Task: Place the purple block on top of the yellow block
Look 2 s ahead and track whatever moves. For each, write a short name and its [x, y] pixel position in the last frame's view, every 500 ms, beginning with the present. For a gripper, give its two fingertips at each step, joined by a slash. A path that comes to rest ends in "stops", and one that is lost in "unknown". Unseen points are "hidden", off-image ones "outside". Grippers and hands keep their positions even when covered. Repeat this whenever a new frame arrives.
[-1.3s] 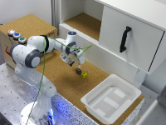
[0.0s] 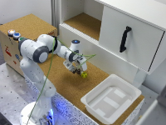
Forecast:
purple block: [78, 71] [78, 71] [79, 71] [82, 70] [85, 71]
yellow block: [84, 75] [84, 75] [84, 75] [84, 75] [87, 77]
gripper: [82, 71]/[77, 66] [81, 69]/[79, 67] [81, 68]/[79, 67] [85, 68]/[83, 66] [88, 69]/[86, 67]

